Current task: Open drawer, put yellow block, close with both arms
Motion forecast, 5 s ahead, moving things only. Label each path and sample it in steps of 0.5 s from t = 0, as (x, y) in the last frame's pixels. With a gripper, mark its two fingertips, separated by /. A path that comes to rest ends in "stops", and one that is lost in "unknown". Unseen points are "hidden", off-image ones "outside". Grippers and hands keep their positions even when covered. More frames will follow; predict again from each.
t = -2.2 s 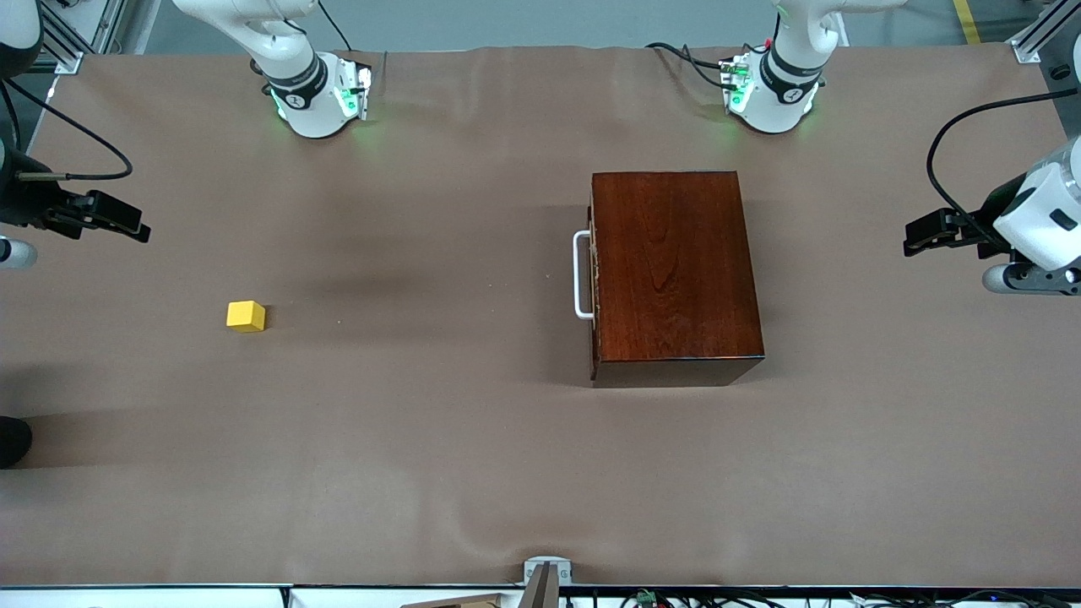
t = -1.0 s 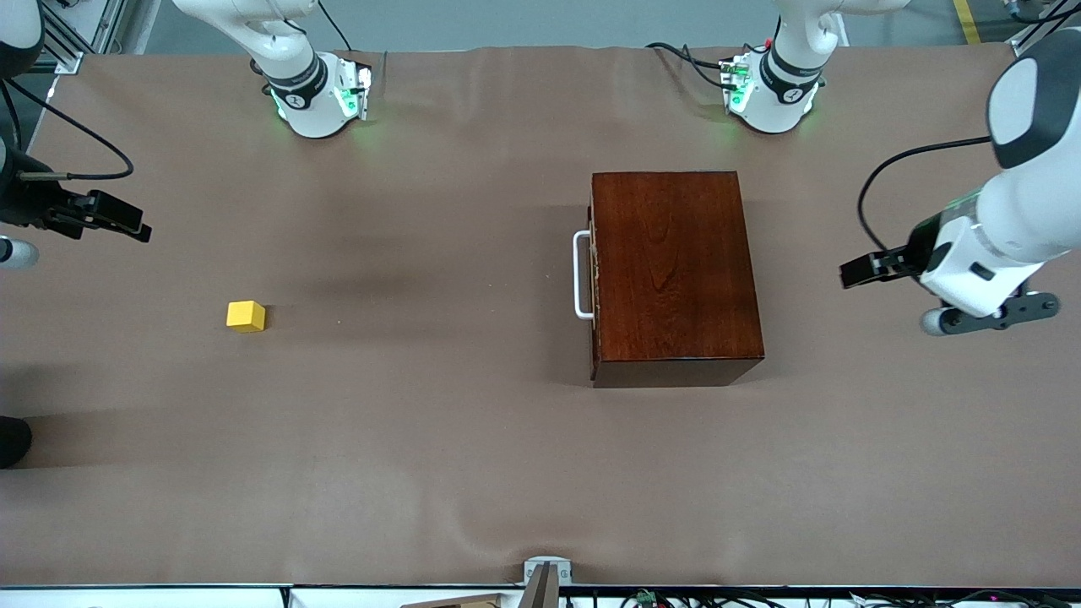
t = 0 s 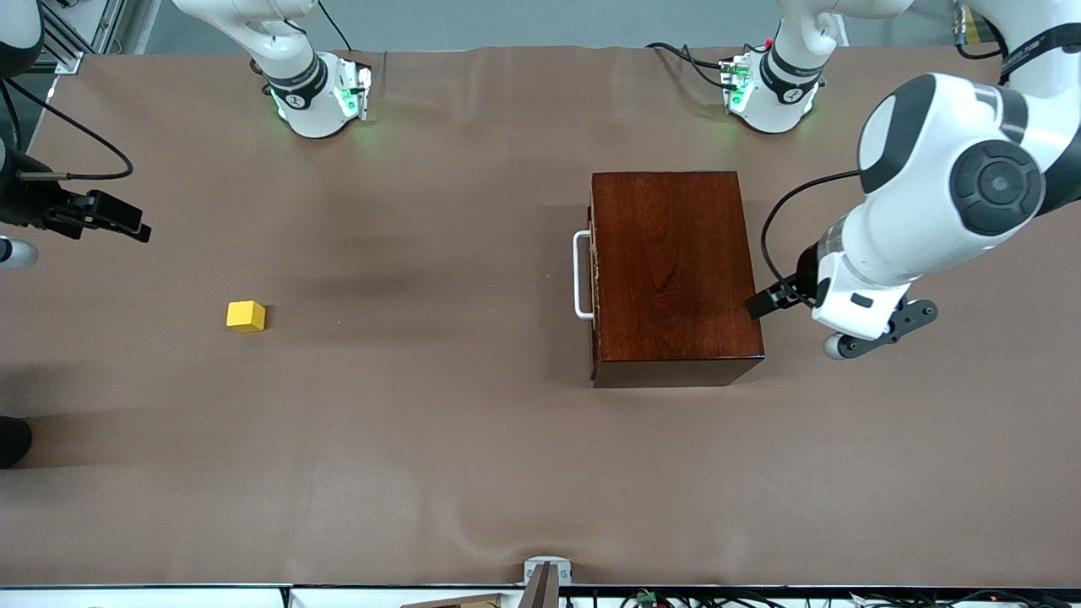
robot's left gripper: (754, 311)/(806, 286) (714, 325)/(760, 292) (699, 335)/(739, 296) (695, 338)/(732, 296) (679, 347)/(703, 297) (667, 355)/(686, 305) (660, 355)/(679, 305) (643, 357)/(664, 309) (646, 360)/(666, 312) (646, 365)/(667, 317) (591, 346)/(631, 312)

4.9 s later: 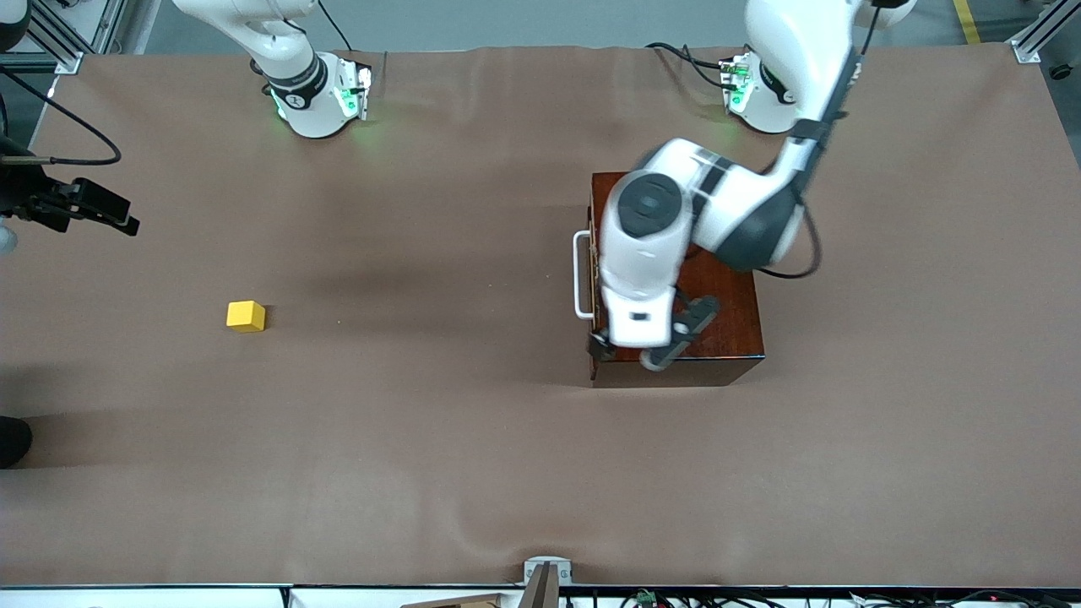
wooden drawer with white handle: (660, 279) (660, 279) (660, 279) (660, 279) (660, 279) (660, 279) (656, 279) (652, 279) (645, 279) (637, 279) (634, 279)
robot's left gripper: (609, 355)/(646, 318) (541, 325)/(589, 302) (531, 310)/(581, 300) (535, 290)/(582, 281) (533, 281)/(578, 272) (531, 285)/(576, 274) (523, 292)/(568, 279) (523, 296)/(567, 281) (512, 299)/(556, 283) (507, 299)/(551, 283) (489, 300)/(535, 289)

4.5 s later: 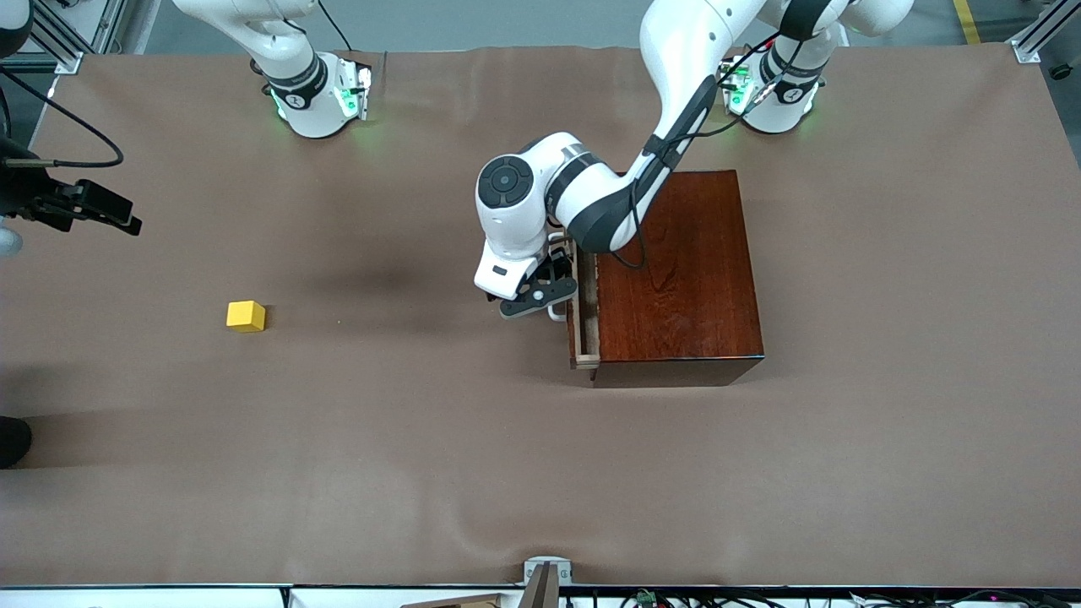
robot's left gripper: (507, 299)/(551, 283) (489, 300)/(535, 288) (489, 300)/(535, 289) (489, 300)/(535, 289) (490, 298)/(536, 288) (489, 298)/(535, 288) (489, 298)/(535, 288) (489, 298)/(535, 288) (489, 298)/(535, 288) (487, 286)/(534, 286) (487, 285)/(534, 286)

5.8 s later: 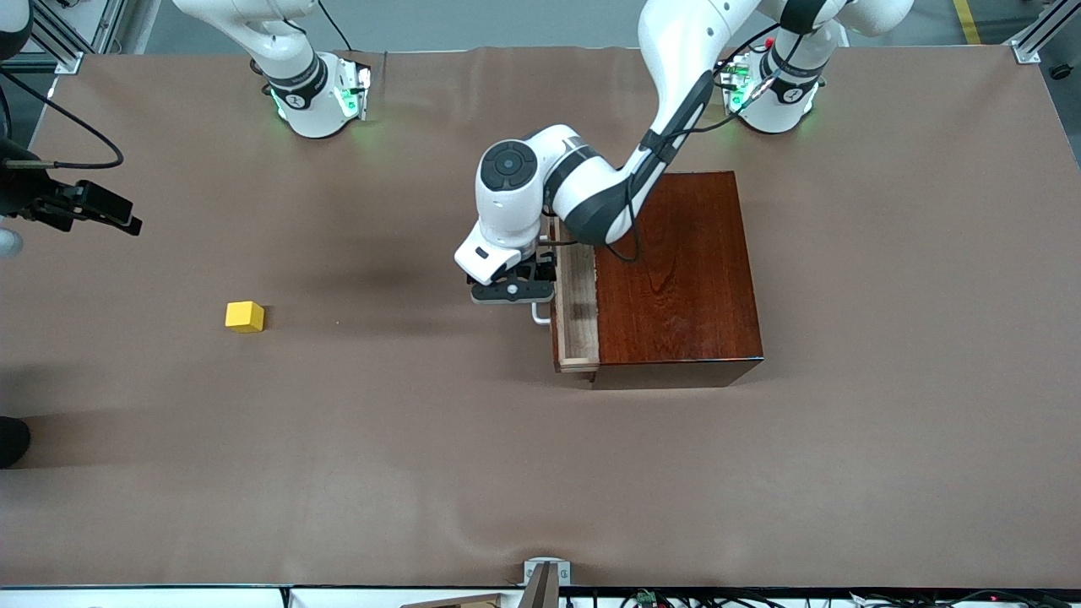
wooden drawer with white handle: (622, 280) (620, 280) (611, 280) (594, 280) (578, 280) stops
robot's left gripper: (487, 289)/(534, 287) (486, 294)/(534, 288) (479, 295)/(526, 289) (445, 289)/(493, 285) (445, 288)/(493, 285) (450, 280)/(499, 275) (489, 296)/(543, 284) (711, 383)/(763, 352) (888, 352)/(946, 326) (919, 251)/(988, 243) (899, 227)/(965, 226)
robot's right gripper: (73, 225)/(136, 229) (74, 225)/(137, 229) (74, 225)/(137, 229) (74, 225)/(137, 229) (70, 226)/(133, 229) (41, 242)/(104, 243) (124, 298)/(177, 300) (184, 323)/(229, 325) (207, 325)/(249, 326) (211, 322)/(253, 323) (215, 315)/(256, 316)

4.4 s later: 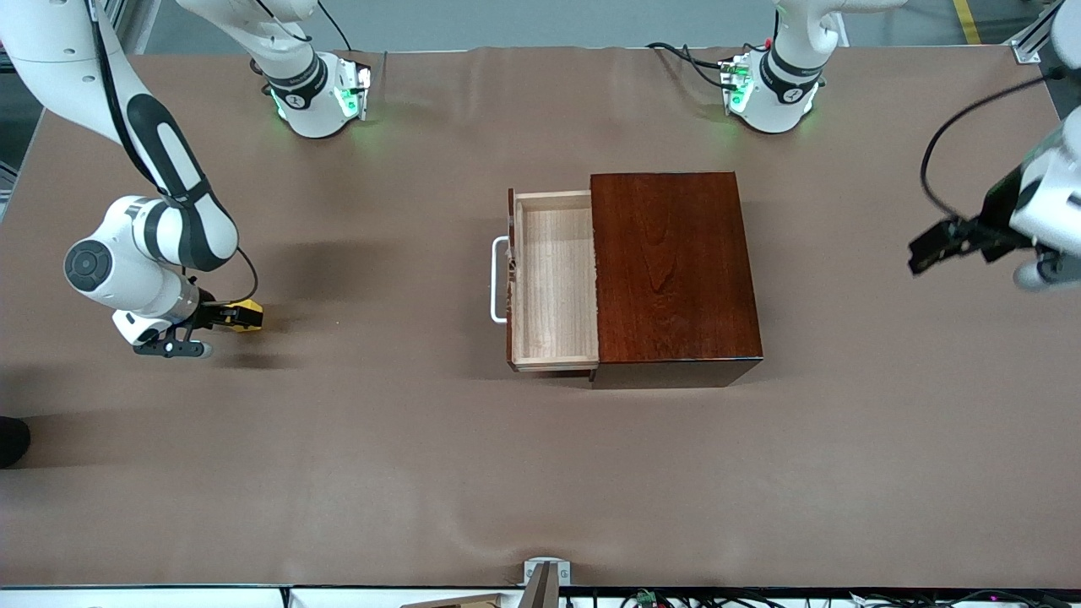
yellow block: (247, 316) (243, 314) (243, 311) (242, 312) (232, 314) (154, 311) (337, 307) (528, 302) (551, 329) (558, 327) (564, 324)
robot's left gripper: (915, 271)/(982, 259) (903, 229)/(971, 227) (891, 238)/(955, 234) (897, 241)/(960, 235) (899, 241)/(963, 235) (909, 242)/(972, 235) (910, 242)/(972, 236) (910, 243)/(972, 236) (909, 244)/(972, 237) (911, 245)/(973, 238) (923, 252)/(985, 245)
robot's right gripper: (210, 323)/(252, 325) (214, 316)/(255, 318) (210, 311)/(251, 311) (212, 309)/(252, 308) (218, 306)/(242, 305) (140, 299)/(172, 296) (318, 279)/(353, 277) (519, 287)/(551, 288) (535, 317)/(564, 320) (544, 309)/(576, 314) (517, 297)/(567, 305)

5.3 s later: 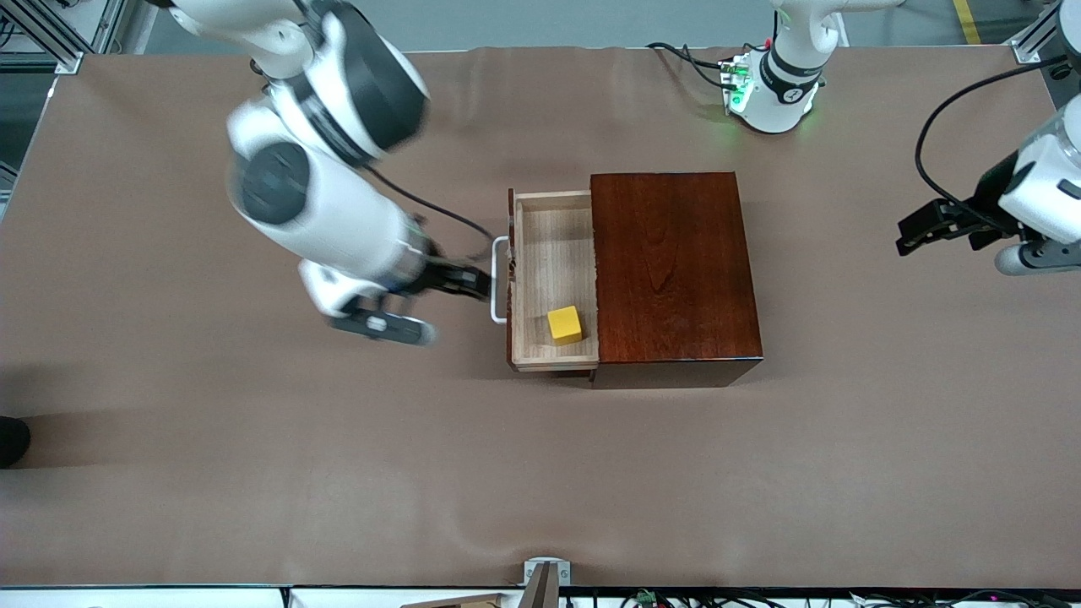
robot's left gripper: (903, 250)/(970, 245) (898, 239)/(969, 235) (894, 230)/(964, 226) (856, 239)/(924, 232) (725, 275)/(783, 254) (645, 300)/(690, 264) (575, 315)/(600, 270) (515, 305)/(521, 255) (500, 312)/(489, 265) (485, 313)/(477, 269) (499, 298)/(496, 254)
robot's right gripper: (431, 285)/(486, 295) (261, 248)/(325, 249) (115, 236)/(174, 241) (74, 236)/(136, 242) (65, 236)/(129, 242) (67, 237)/(131, 242) (70, 238)/(133, 244) stops

